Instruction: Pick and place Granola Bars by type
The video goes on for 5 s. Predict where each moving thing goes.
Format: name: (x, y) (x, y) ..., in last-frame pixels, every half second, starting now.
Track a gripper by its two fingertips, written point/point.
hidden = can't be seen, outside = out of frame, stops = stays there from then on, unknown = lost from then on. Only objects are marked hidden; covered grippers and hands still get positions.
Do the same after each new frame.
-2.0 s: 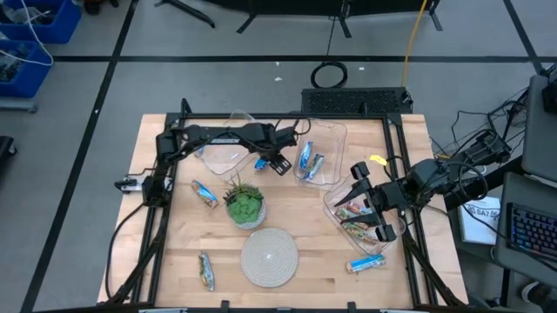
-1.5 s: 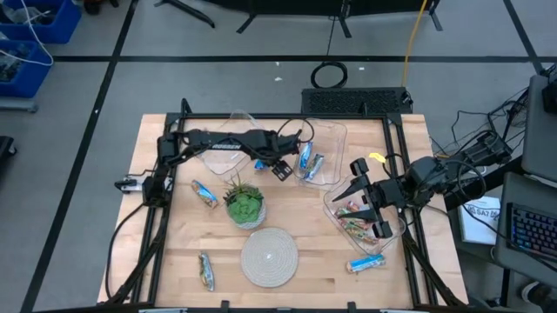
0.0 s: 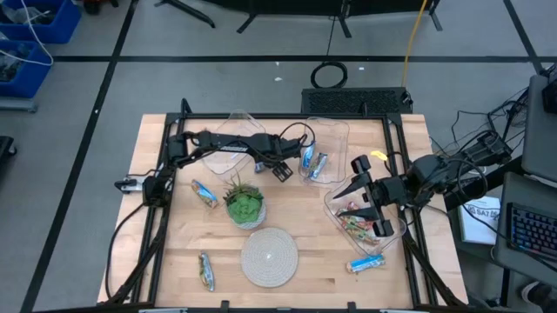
blue granola bar: (261, 159) (268, 158) (300, 152) (324, 158) (331, 165) stops
robot's left gripper: (269, 157)/(277, 166) (274, 169)/(274, 170) (306, 152)/(306, 152) (325, 163)/(325, 163) (322, 159)/(327, 166) (253, 107)/(263, 114) (208, 114)/(219, 119) (193, 131)/(203, 134) (197, 135)/(207, 134) (198, 129)/(208, 126) (196, 130)/(206, 128)
robot's right gripper: (339, 212)/(334, 198) (339, 212)/(334, 198) (339, 212)/(334, 198) (341, 211)/(336, 197) (342, 211)/(337, 196) (338, 216)/(333, 203) (329, 218)/(326, 207) stops

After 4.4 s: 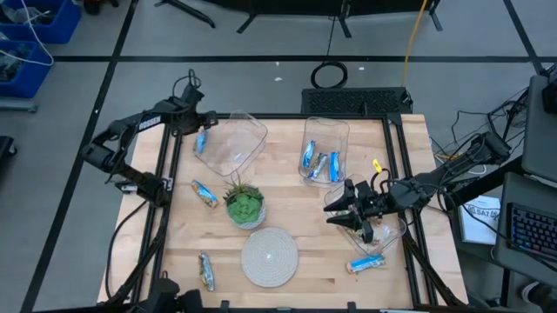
light blue granola bar: (201, 143) (201, 143) (201, 143) (201, 143) (200, 143) (200, 143) (202, 142) (211, 142) (224, 141) (237, 141) (246, 145)
robot's left gripper: (198, 130)/(208, 127) (196, 131)/(207, 129) (196, 133)/(207, 133) (196, 135)/(207, 135) (195, 138)/(206, 140) (196, 139)/(207, 140) (199, 140)/(206, 141) (205, 134)/(205, 134) (219, 128)/(220, 128) (243, 136)/(243, 136) (249, 140)/(253, 143)
robot's right gripper: (327, 219)/(324, 210) (327, 219)/(324, 210) (328, 218)/(324, 209) (328, 218)/(324, 209) (329, 217)/(325, 208) (329, 216)/(326, 207) (329, 217)/(326, 207) (328, 215)/(325, 205) (327, 212)/(324, 202) (325, 207)/(323, 197) (329, 216)/(325, 206)

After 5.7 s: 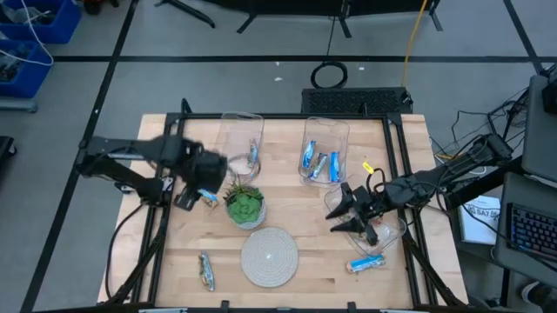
light blue granola bar: (205, 194) hidden hidden hidden hidden (205, 194) (205, 194) (205, 194) (205, 188) (207, 179) (208, 169)
robot's left gripper: (206, 183)/(200, 194) (194, 186)/(187, 199) (207, 194)/(200, 205) (208, 192)/(201, 203) (194, 181)/(189, 193) (199, 170)/(200, 183) (198, 198)/(211, 195) (195, 197)/(205, 187) (198, 197)/(207, 187) (210, 194)/(210, 193) (210, 181)/(210, 181)
robot's right gripper: (330, 228)/(325, 218) (338, 269)/(334, 260) (334, 267)/(330, 258) (333, 267)/(329, 258) (329, 261)/(325, 251) (328, 261)/(325, 252) (334, 268)/(329, 258) (337, 267)/(331, 258) (344, 263)/(337, 254) stops

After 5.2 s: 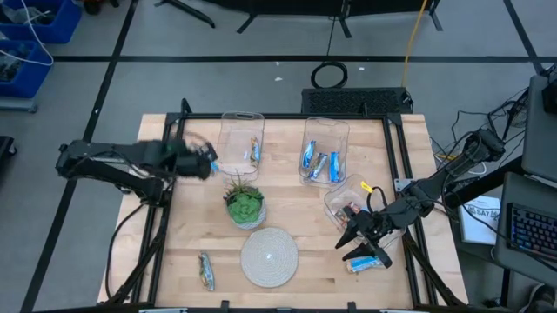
light blue granola bar: (209, 165) (215, 144) (236, 160) stops
light blue granola bar: (206, 271) (206, 271) (206, 271) (206, 271) (206, 271) hidden hidden hidden hidden (242, 116) (248, 122)
robot's left gripper: (202, 160)/(203, 160) (214, 138)/(214, 138) (230, 151)/(233, 154) (220, 173)/(220, 189) (206, 217)/(193, 234) (209, 257)/(193, 267) (212, 276)/(200, 283) (221, 265)/(220, 266) (249, 174)/(249, 175) (246, 107)/(247, 108) (255, 112)/(256, 113)
robot's right gripper: (343, 259)/(336, 249) (332, 243)/(328, 233) (327, 232)/(325, 223) (335, 249)/(331, 239) (338, 253)/(333, 243) (338, 252)/(333, 242) (338, 252)/(332, 242) (344, 260)/(338, 251) (347, 280)/(344, 272) (336, 276)/(335, 269) (351, 274)/(350, 267)

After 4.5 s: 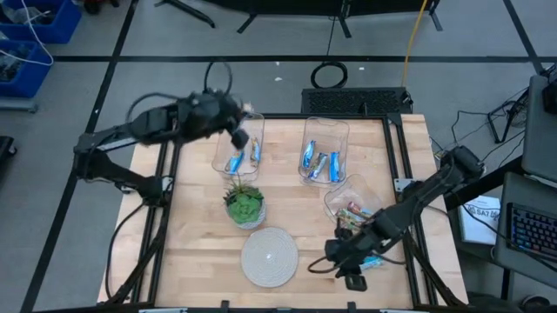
light blue granola bar: (241, 116) (248, 121) (248, 125) (241, 132) (240, 152) (245, 157) stops
clear container of colourful bars: (364, 216) (364, 216) (368, 212) (369, 212) (369, 212) (371, 209) (373, 210) stops
robot's left gripper: (247, 110)/(248, 111) (255, 111)/(255, 112) (256, 117)/(257, 118) (249, 125)/(249, 126) (248, 142)/(252, 145) (251, 133)/(259, 140) (250, 129)/(258, 135) (251, 131)/(259, 138) (251, 133)/(259, 140) stops
robot's right gripper: (337, 277)/(335, 269) (350, 273)/(349, 265) (358, 269)/(356, 262) (358, 271)/(357, 263) (360, 274)/(358, 266) (361, 273)/(360, 265) (363, 274)/(361, 267) (350, 271)/(348, 263) (352, 269)/(350, 261) (362, 268)/(359, 259) (362, 274)/(357, 261)

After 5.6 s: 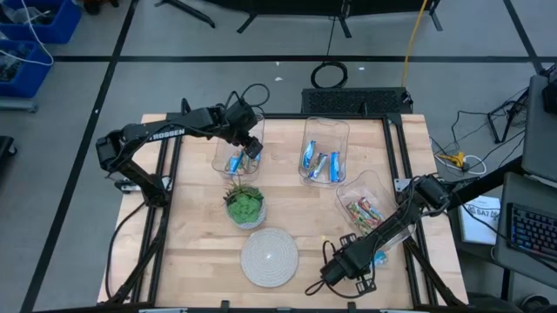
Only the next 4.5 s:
light blue granola bar: (368, 263) (330, 236) (289, 202) (272, 185) (272, 184) (266, 149) (250, 123) (247, 138) (249, 147) (250, 150)
robot's left gripper: (250, 138)/(258, 145) (248, 135)/(253, 143) (262, 150)/(259, 163) (274, 180)/(271, 194) (278, 192)/(275, 200) (278, 182)/(278, 184) (253, 127)/(253, 128) (246, 142)/(247, 142) (250, 153)/(253, 155) (245, 143)/(250, 151)
robot's right gripper: (361, 268)/(361, 267) (339, 257)/(339, 257) (274, 189)/(274, 189) (268, 180)/(268, 180) (266, 178)/(266, 178) (281, 178)/(280, 166) (304, 202)/(305, 186) (299, 235)/(298, 223) (301, 233)/(299, 222) (312, 221)/(308, 209)

